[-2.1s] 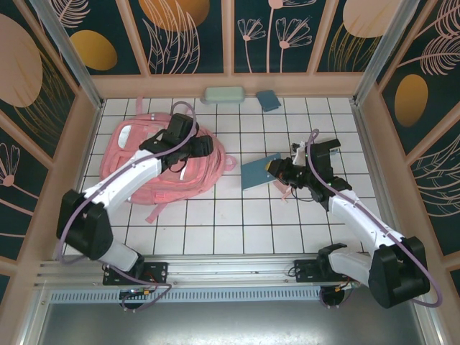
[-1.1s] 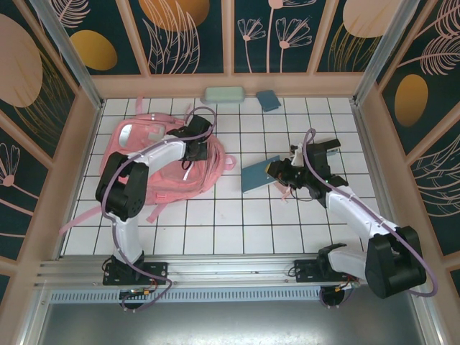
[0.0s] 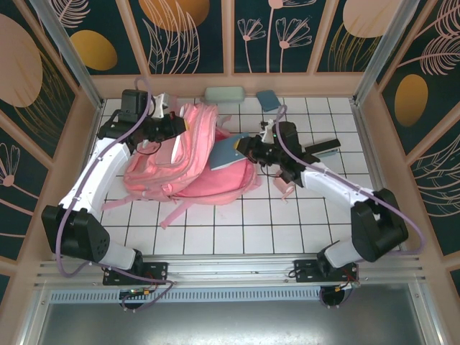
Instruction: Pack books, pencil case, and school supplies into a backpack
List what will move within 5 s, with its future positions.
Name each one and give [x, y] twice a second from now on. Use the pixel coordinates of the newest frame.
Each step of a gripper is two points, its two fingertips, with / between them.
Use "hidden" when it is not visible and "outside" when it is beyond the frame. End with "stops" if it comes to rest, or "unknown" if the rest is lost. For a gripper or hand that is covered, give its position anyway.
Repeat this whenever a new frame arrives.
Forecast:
black and grey stapler: [321, 149] [321, 149] [321, 149] [321, 149] [321, 149] [321, 149] [321, 149] [321, 149] [321, 147] [287, 146] [245, 145]
robot's left gripper: [185, 126]/[186, 126] [186, 122]/[186, 122] [183, 120]/[183, 119] [182, 119]/[182, 119] [180, 122]/[180, 122] [179, 135]/[179, 134] [178, 136]/[178, 136] [177, 137]/[177, 137] [176, 135]/[176, 135] [175, 131]/[176, 131] [173, 127]/[173, 127]
robot's right gripper: [244, 139]/[246, 141] [203, 134]/[205, 136] [178, 135]/[187, 142] [193, 140]/[206, 148] [252, 121]/[265, 131] [313, 123]/[327, 142] [329, 135]/[337, 156] [329, 144]/[333, 158] [328, 147]/[331, 154] [322, 127]/[326, 136] [251, 129]/[258, 133]

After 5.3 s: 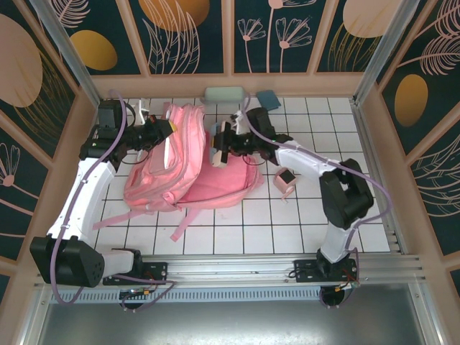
robot's left gripper: [173, 128]/[173, 127] [173, 126]/[173, 126] [172, 120]/[173, 119] [172, 116]/[173, 116] [172, 117]/[172, 117] [169, 119]/[170, 118] [167, 125]/[167, 124] [166, 128]/[166, 127] [168, 130]/[169, 129] [172, 133]/[172, 133] [172, 134]/[173, 134]
robot's right gripper: [218, 138]/[226, 140] [174, 147]/[181, 151] [151, 152]/[157, 156] [150, 150]/[168, 158] [163, 147]/[177, 157] [195, 132]/[211, 140] [272, 132]/[295, 146] [291, 171]/[318, 173] [293, 164]/[319, 165] [282, 176]/[307, 175] [283, 183]/[302, 182]

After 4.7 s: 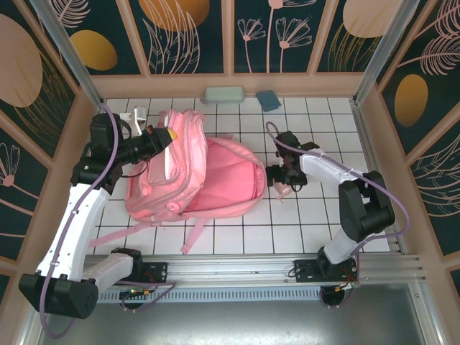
pink pencil sharpener: [283, 183] [283, 184] [284, 183] [291, 141] [242, 142] hidden hidden hidden hidden hidden hidden
robot's right gripper: [280, 179]/[303, 178] [283, 182]/[304, 181] [290, 179]/[300, 180] [302, 144]/[316, 146] [246, 137]/[258, 140] [196, 143]/[205, 147] [157, 146]/[167, 151] [151, 145]/[170, 152] [175, 144]/[195, 150] [231, 125]/[247, 133] [282, 115]/[287, 128]

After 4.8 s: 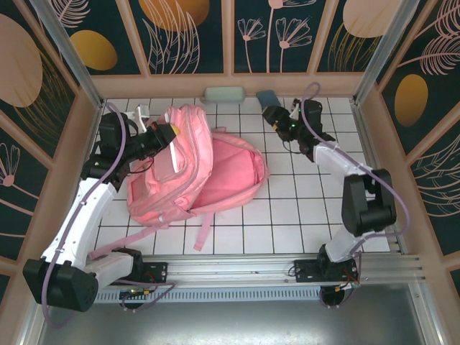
pink backpack: [193, 166] [193, 166] [193, 166] [193, 165] [193, 165] [192, 165] [191, 166] [190, 166] [190, 166] [193, 173] [198, 183]
small blue wallet: [268, 100] [268, 100] [268, 99] [267, 99] [269, 98] [271, 96] [257, 115] [231, 148] [211, 174] [211, 174] hidden
robot's left gripper: [175, 130]/[175, 130] [178, 131]/[178, 130] [182, 129]/[182, 129] [184, 130]/[184, 130] [184, 130]/[184, 130] [176, 130]/[176, 130] [172, 131]/[172, 130] [171, 131]/[171, 131] [171, 132]/[171, 132] [167, 134]/[176, 129] [174, 101]/[186, 94]
robot's right gripper: [274, 110]/[282, 121] [282, 109]/[285, 120] [282, 99]/[283, 109] [282, 100]/[282, 106] [280, 103]/[280, 103] [289, 99]/[289, 100] [262, 120]/[262, 120] [225, 156]/[225, 156] [220, 158]/[234, 159] [264, 128]/[277, 134] [272, 96]/[277, 103]

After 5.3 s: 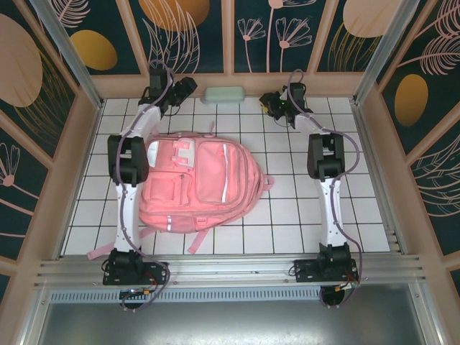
pink backpack: [198, 183] [198, 183] [198, 184] [198, 184] [198, 185] [203, 187] stops
pale green pencil case: [224, 95] [224, 95] [228, 95] [233, 96] [240, 98] [254, 99] [252, 98] [251, 98] [251, 98] [251, 98] [255, 100]
robot's left gripper: [185, 92]/[194, 82] [194, 91]/[199, 80] [206, 93]/[211, 83] [213, 99]/[218, 90] [223, 104]/[227, 98] [242, 115]/[244, 112] [243, 120]/[244, 120] [226, 108]/[238, 101] [218, 100]/[228, 90] [229, 103]/[237, 93] [237, 107]/[246, 101]
robot's right gripper: [268, 98]/[270, 102] [263, 95]/[265, 100] [263, 95]/[265, 100] [264, 91]/[266, 99] [267, 92]/[268, 99] [270, 97]/[272, 104] [279, 107]/[282, 114] stops

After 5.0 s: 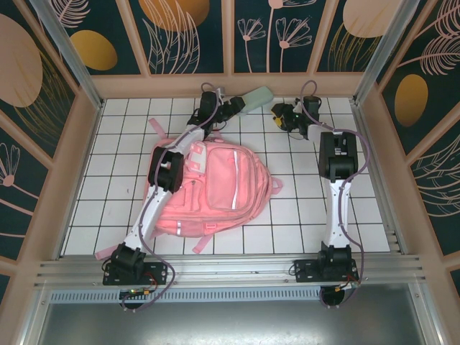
pale green pencil case: [255, 100] [263, 103] [265, 103] [265, 103] [266, 105] [266, 106] [267, 108] [267, 106] stops
robot's left gripper: [237, 107]/[246, 101] [257, 117]/[266, 112] [262, 120]/[274, 115] [249, 114]/[261, 109] [230, 118]/[242, 112] [222, 126]/[235, 120] [221, 126]/[234, 120] [222, 126]/[234, 121] [228, 106]/[243, 101] [238, 110]/[252, 104] [245, 109]/[257, 104]
robot's right gripper: [279, 108]/[283, 116] [282, 109]/[285, 117] [287, 108]/[291, 118] [279, 113]/[283, 121] [275, 117]/[281, 123] [266, 121]/[270, 125] [265, 124]/[265, 124] [283, 139]/[283, 139] [278, 118]/[281, 121] [285, 119]/[287, 122] [286, 123]/[288, 126]

